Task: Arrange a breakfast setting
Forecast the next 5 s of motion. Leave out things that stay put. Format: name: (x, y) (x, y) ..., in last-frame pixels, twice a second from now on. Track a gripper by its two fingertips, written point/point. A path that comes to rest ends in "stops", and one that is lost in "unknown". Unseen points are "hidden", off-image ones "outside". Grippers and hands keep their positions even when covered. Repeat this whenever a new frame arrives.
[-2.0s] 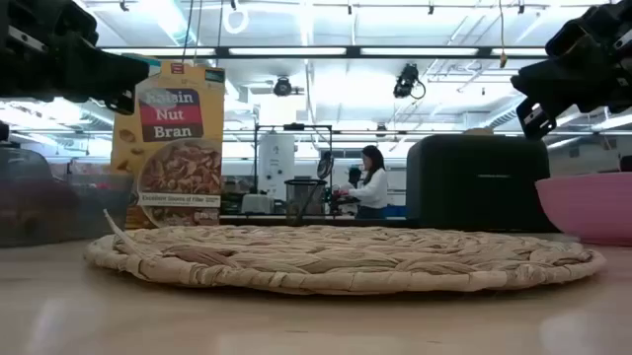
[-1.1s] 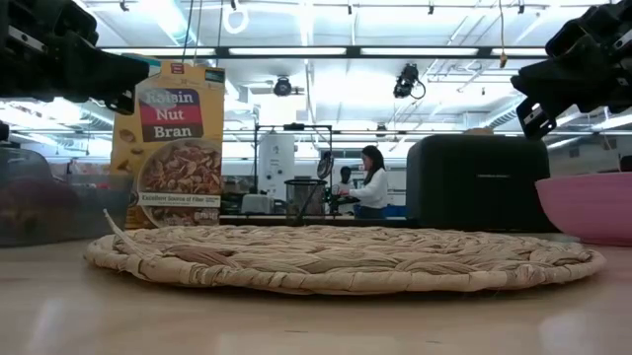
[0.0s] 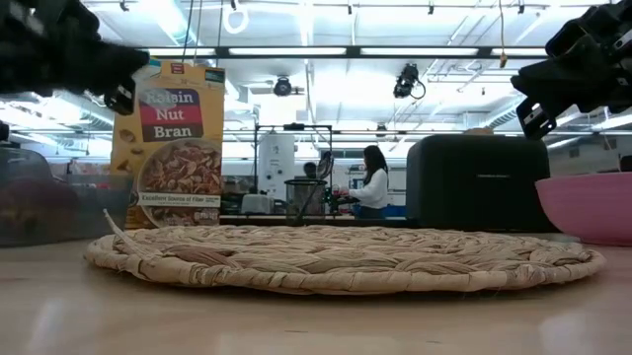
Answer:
red apple: (39, 206) (39, 206) (39, 206) (39, 206) (39, 206) (39, 206) (39, 206) (39, 206) (43, 206) (60, 205) (77, 205)
robot's left gripper: (153, 57)/(150, 54) outside outside outside outside (102, 87)/(95, 60) (27, 118)/(3, 115) (51, 108)/(94, 113) outside/(62, 153) outside/(63, 184) (56, 186)/(113, 183)
robot's right gripper: (506, 76)/(501, 83) (506, 75)/(501, 82) (497, 51)/(492, 59) (492, 14)/(488, 24) outside outside outside outside outside/(448, 15) outside/(452, 38) (460, 1)/(445, 47)

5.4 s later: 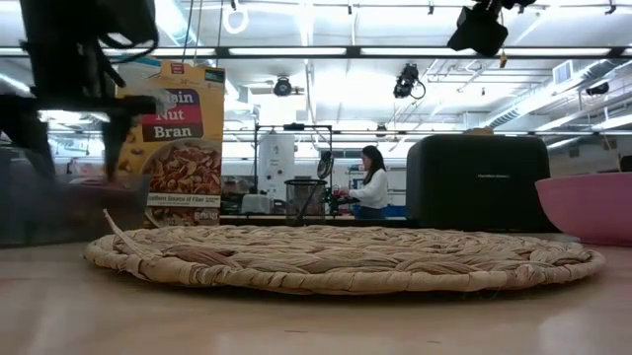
red apple: (91, 204) (99, 203) (99, 203) (99, 203) (91, 201) (63, 203) (60, 205) (62, 205) (63, 205) (85, 184) (149, 105)
robot's left gripper: (56, 181)/(113, 179) (65, 174)/(123, 168) (73, 173)/(127, 167) (62, 187)/(127, 188) (57, 204)/(126, 202) (28, 183)/(102, 186) (10, 203)/(87, 206) (17, 203)/(87, 206) (9, 216)/(93, 218) (48, 211)/(112, 209) (144, 108)/(186, 98)
robot's right gripper: (462, 1)/(446, 48) outside/(459, 50) (469, 7)/(452, 56) (470, 9)/(452, 57) (472, 16)/(454, 62) (467, 19)/(451, 64) (466, 20)/(451, 65) (468, 17)/(450, 68) (469, 15)/(450, 70) (463, 1)/(441, 55) outside/(428, 13)

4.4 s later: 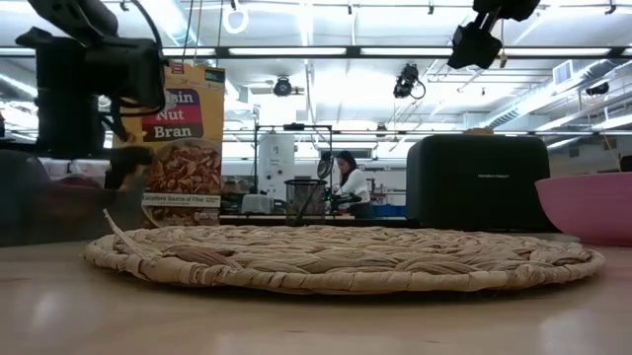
red apple: (72, 201) (134, 115) (208, 64) (258, 58) (263, 87) (259, 76) (261, 76) (258, 74) (243, 69) (267, 90) (259, 154)
robot's left gripper: (36, 218)/(104, 217) (121, 133)/(169, 126) (232, 54)/(254, 22) (269, 83)/(289, 62) (268, 107)/(292, 89) (265, 92)/(287, 74) (266, 94)/(291, 76) (263, 93)/(287, 78) (237, 97)/(255, 84) (217, 105)/(229, 91) (186, 69)/(188, 26)
robot's right gripper: (468, 12)/(446, 65) outside/(427, 16) outside outside/(313, 17) (254, 32)/(269, 61) (255, 37)/(266, 56) (260, 45)/(260, 46) (258, 41)/(259, 42) (258, 34)/(259, 35) (263, 51)/(264, 52) (257, 110)/(258, 111)

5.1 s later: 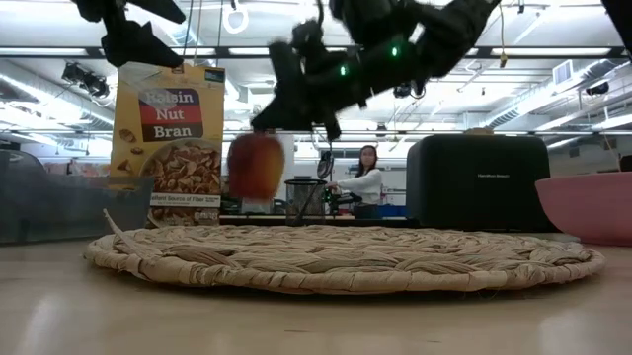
red apple: (256, 168) (250, 192) (249, 193) (252, 189) (255, 190) stops
robot's left gripper: (186, 66)/(187, 23) (184, 68)/(186, 25) (184, 68)/(186, 25) (184, 68)/(186, 25) (184, 68)/(187, 24) (184, 68)/(187, 25) (184, 69)/(187, 26) (194, 15)/outside outside outside outside
robot's right gripper: (251, 124)/(251, 125) (245, 148)/(246, 148) (242, 150)/(245, 151) (246, 148)/(246, 149) (253, 157)/(254, 158) (251, 150)/(258, 153) (255, 105)/(264, 112) (336, 30)/(341, 45) (458, 40)/(462, 57) (525, 112)/(535, 118) (559, 185)/(572, 186)

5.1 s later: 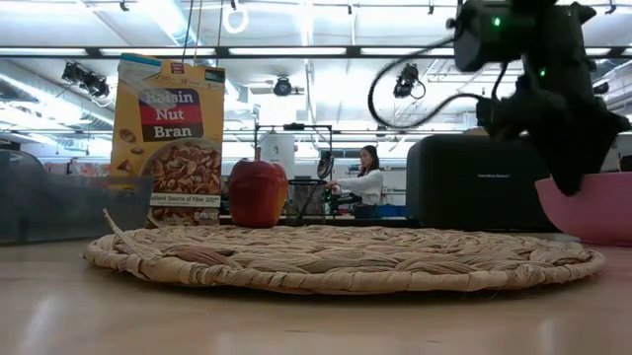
pink bowl: (598, 207) (501, 180) (403, 153) (350, 164) (345, 177) (343, 182) stops
robot's right gripper: (564, 194)/(577, 194) (569, 156)/(569, 156) (445, 123)/(445, 123) (416, 177)/(416, 177) (413, 177)/(399, 176) (455, 96)/(428, 100) outside outside outside outside outside

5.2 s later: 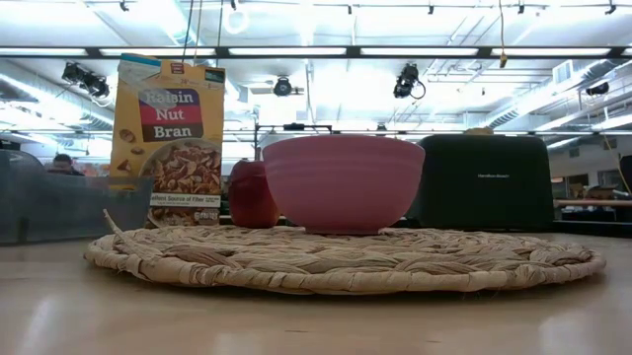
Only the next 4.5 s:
orange plate: hidden (515, 84) (287, 32) (174, 67) (160, 125) (151, 167) (142, 210) (138, 227) stops
robot's right gripper: outside outside outside (298, 112)/(297, 111) (303, 180)/(296, 177) (267, 90)/(245, 80) (359, 43)/(355, 54) outside outside outside

